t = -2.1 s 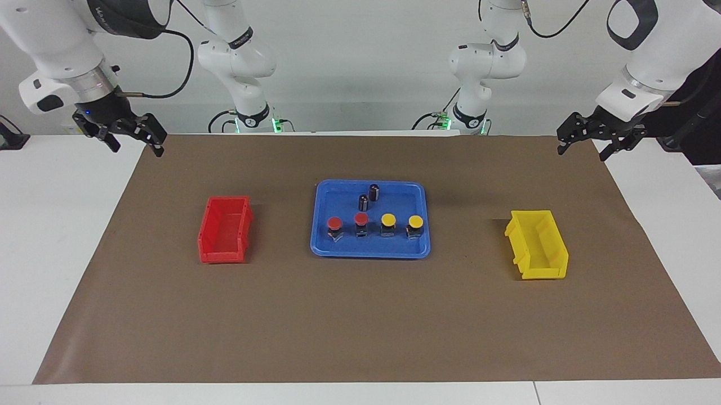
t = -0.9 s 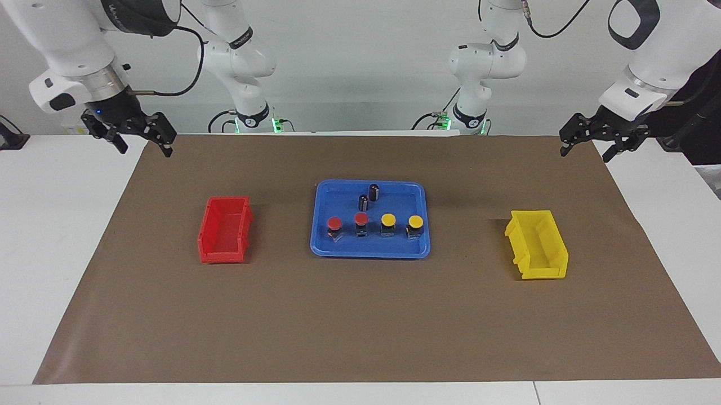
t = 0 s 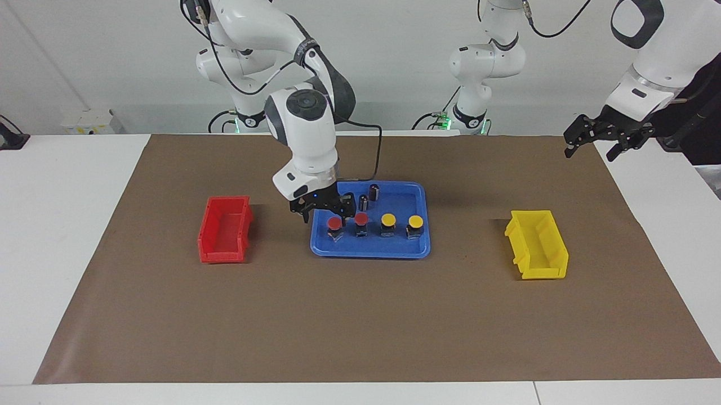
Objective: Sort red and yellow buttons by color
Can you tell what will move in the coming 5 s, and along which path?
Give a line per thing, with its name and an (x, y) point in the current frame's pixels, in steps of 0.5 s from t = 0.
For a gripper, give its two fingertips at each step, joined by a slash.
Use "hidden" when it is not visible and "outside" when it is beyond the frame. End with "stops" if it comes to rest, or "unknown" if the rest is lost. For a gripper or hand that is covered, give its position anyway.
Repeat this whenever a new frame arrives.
red push button: (335, 228) (335, 228) (335, 228) (300, 222) (231, 213) (219, 218) (226, 217) stops
yellow push button: (415, 226) (415, 226) (415, 226) (415, 226) (415, 226) (415, 226) (415, 226) (465, 225) (534, 224) (537, 229) (536, 231)
robot's left gripper: (571, 155)/(609, 158) (552, 159)/(591, 161) (552, 158)/(590, 160) (476, 184)/(511, 183) (411, 216)/(441, 213) (406, 226)/(434, 223) (407, 226)/(421, 224) (460, 204)/(475, 203) (539, 218)/(554, 218) (529, 227)/(542, 227) (530, 229)/(549, 229)
robot's right gripper: (307, 221)/(342, 225) (322, 224)/(351, 226) (322, 227)/(343, 228) (315, 226)/(329, 227) (203, 204)/(219, 205) (209, 213)/(223, 214) (219, 219)/(233, 218) (214, 216)/(235, 215) (242, 215)/(270, 214) (347, 217)/(371, 218) (354, 228)/(377, 229)

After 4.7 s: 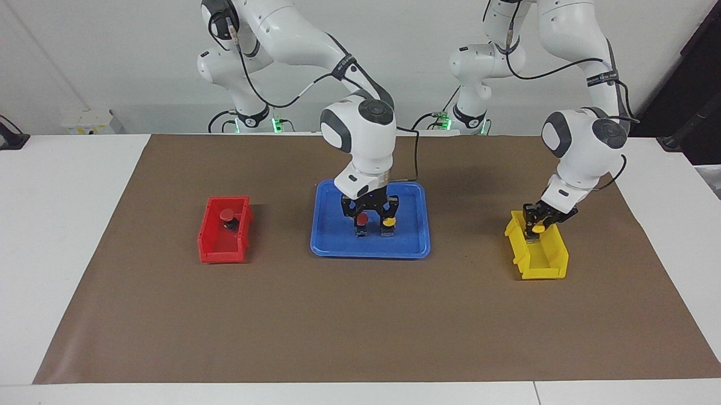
red push button: (362, 225) (362, 225) (362, 225) (339, 225) (256, 227) (217, 233) (222, 234) stops
yellow push button: (388, 225) (388, 225) (388, 225) (388, 225) (388, 225) (388, 225) (388, 225) (417, 225) (495, 226) (556, 234) (550, 249)
robot's left gripper: (530, 230)/(543, 229) (529, 229)/(550, 228) (545, 203)/(580, 204) (457, 199)/(491, 197) (383, 210)/(414, 206) (379, 222)/(404, 218) (374, 222)/(396, 218) (382, 224)/(395, 221) (495, 217)/(510, 216) (555, 229)/(570, 229) (549, 240)/(563, 239)
robot's right gripper: (356, 225)/(380, 226) (353, 227)/(375, 228) (352, 226)/(372, 227) (346, 226)/(358, 227) (231, 226)/(246, 226) (207, 234)/(221, 234) (215, 234)/(227, 234) (217, 234)/(230, 234) (211, 234)/(231, 233) (188, 217)/(219, 216) (153, 160)/(195, 160)

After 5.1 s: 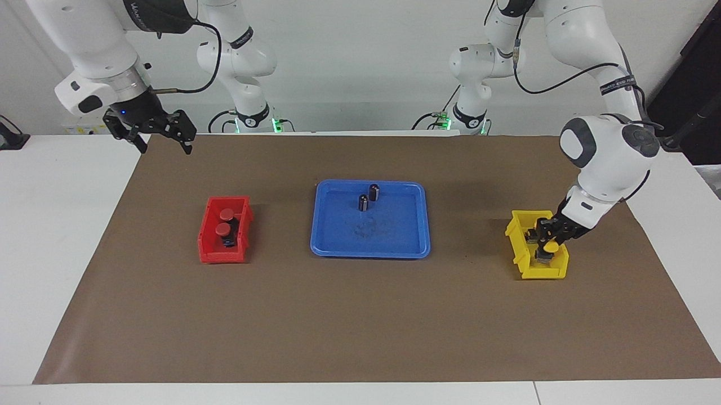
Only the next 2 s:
robot's left gripper: (545, 244)/(558, 243) (539, 252)/(552, 251) (537, 253)/(550, 252) (540, 253)/(557, 251) (542, 223)/(575, 224)

